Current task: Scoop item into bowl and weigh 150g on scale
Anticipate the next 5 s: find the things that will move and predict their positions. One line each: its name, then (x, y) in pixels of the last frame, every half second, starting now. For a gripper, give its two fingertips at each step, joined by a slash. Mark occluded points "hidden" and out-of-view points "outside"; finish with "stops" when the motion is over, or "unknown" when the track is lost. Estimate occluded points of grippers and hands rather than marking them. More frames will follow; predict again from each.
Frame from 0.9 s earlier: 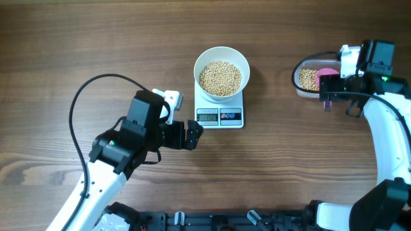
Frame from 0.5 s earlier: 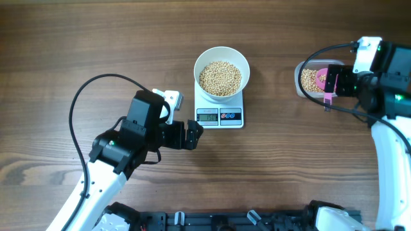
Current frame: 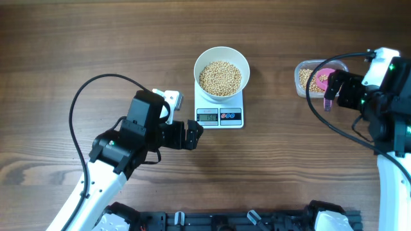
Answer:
robot's left gripper: (173, 124)/(202, 129) (173, 124)/(202, 129) (173, 124)/(202, 129) (173, 124)/(202, 129) (173, 124)/(202, 129) (173, 124)/(202, 129) (173, 124)/(202, 129) (173, 124)/(202, 129) (173, 124)/(202, 129) (173, 124)/(202, 129) (168, 138)/(197, 142)
robot's right gripper: (331, 76)/(368, 85) (329, 79)/(367, 88) (329, 79)/(367, 88) (329, 79)/(366, 88) (321, 100)/(361, 104) (312, 122)/(352, 122) (306, 115)/(344, 115) stops

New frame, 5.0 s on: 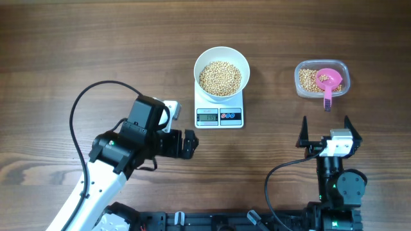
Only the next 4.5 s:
robot's left gripper: (168, 138)/(197, 142) (140, 145)/(172, 152) (135, 119)/(166, 125) (125, 114)/(157, 119) (115, 123)/(146, 122) (110, 123)/(143, 121) stops

